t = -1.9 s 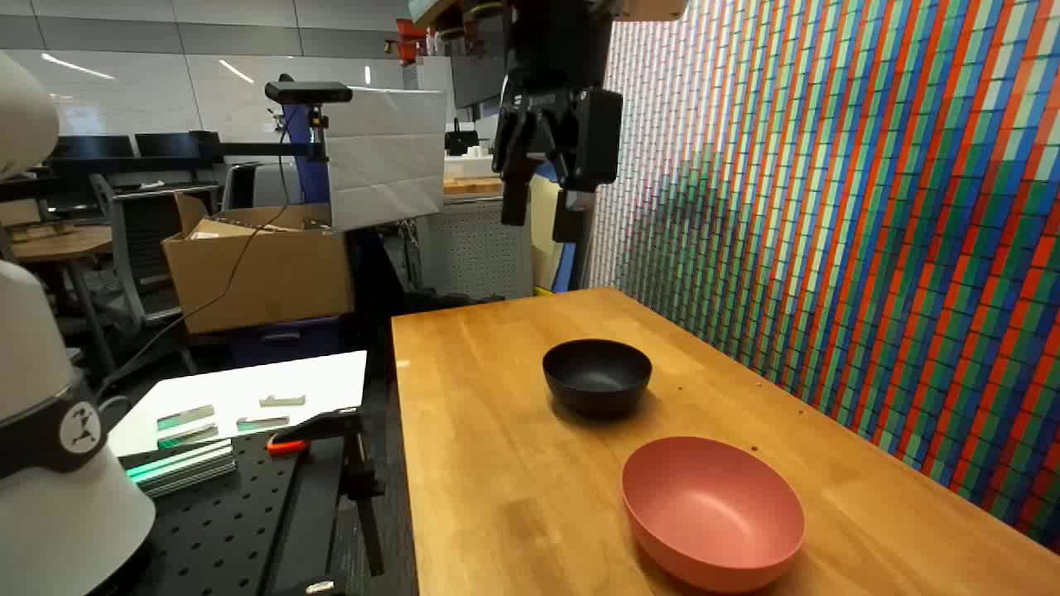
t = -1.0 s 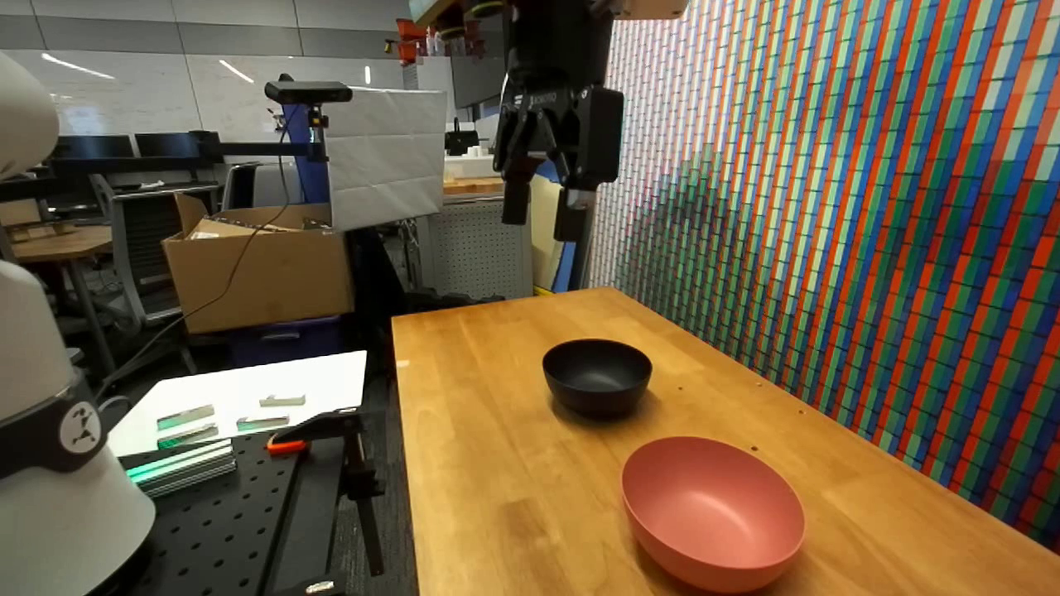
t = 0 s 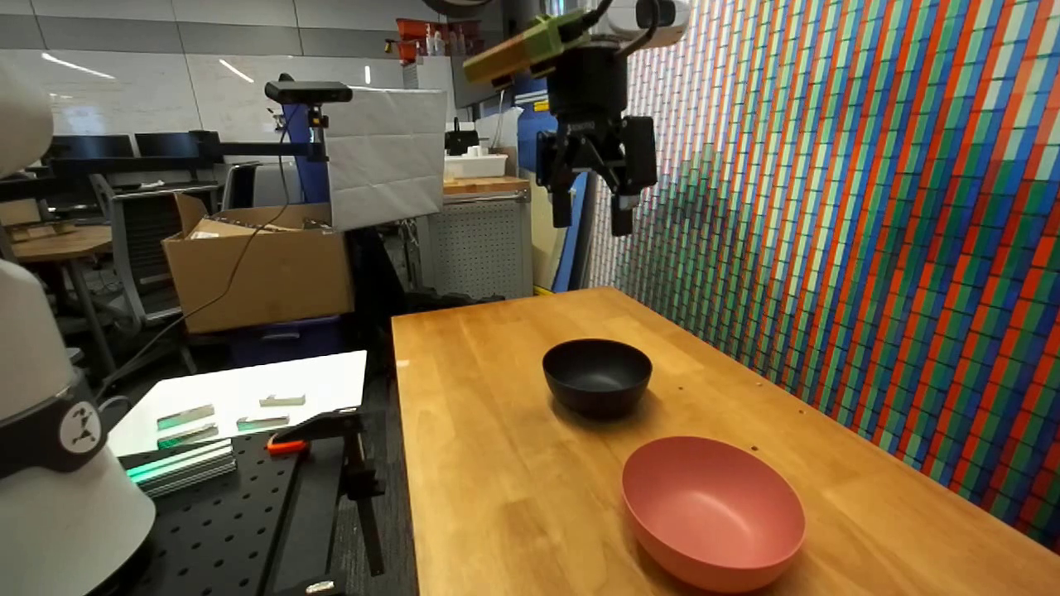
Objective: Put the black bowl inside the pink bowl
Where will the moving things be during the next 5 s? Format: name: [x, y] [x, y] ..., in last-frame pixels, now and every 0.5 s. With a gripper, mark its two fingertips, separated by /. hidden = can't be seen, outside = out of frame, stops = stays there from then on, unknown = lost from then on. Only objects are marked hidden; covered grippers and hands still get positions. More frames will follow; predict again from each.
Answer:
black bowl: [596, 377] [596, 377] [596, 377] [596, 377] [596, 377] [596, 377] [587, 381] [593, 380] [623, 369] [662, 364] [683, 388]
gripper: [621, 236]/[565, 229] [639, 279]/[587, 272] [636, 322]/[589, 313] [633, 354]/[586, 341] [628, 384]/[585, 367] [619, 408]/[579, 389] [609, 413]/[593, 404] [629, 391]/[627, 390] [660, 376]/[658, 375] [704, 366]/[702, 365] [733, 397]/[730, 396]

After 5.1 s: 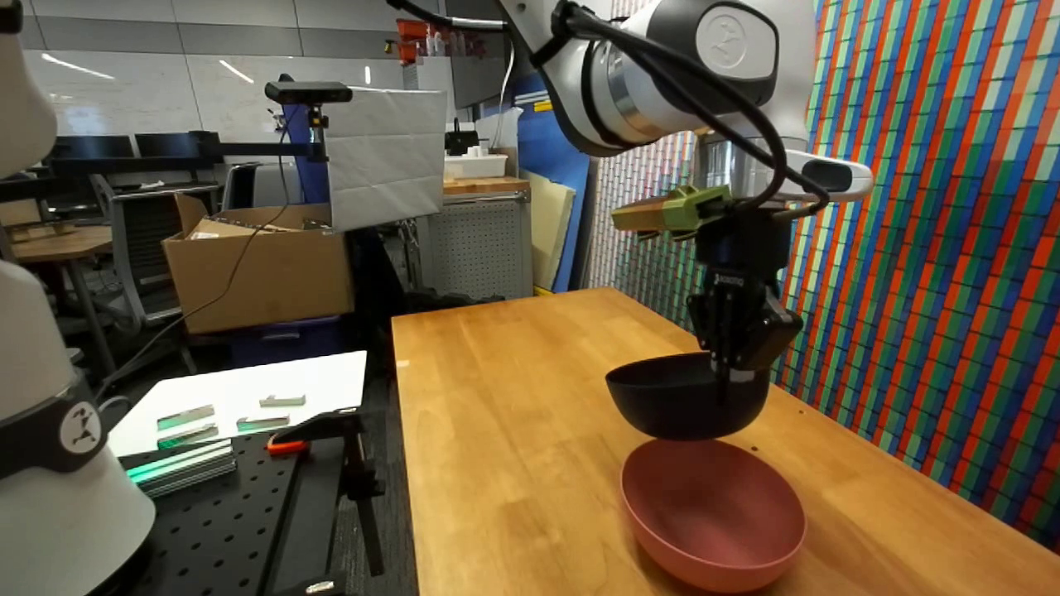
black bowl: [687, 396] [678, 427] [677, 441] [685, 453] [699, 476] [711, 495] stops
gripper: [732, 406]/[729, 405] [719, 451]/[716, 448] [712, 464]/[709, 461] [735, 472]/[732, 470] [746, 498]/[740, 491] [754, 526]/[713, 483] [770, 445]/[707, 404] [743, 345]/[685, 326] [738, 300]/[680, 289] [735, 284]/[676, 277] [734, 289]/[675, 281]

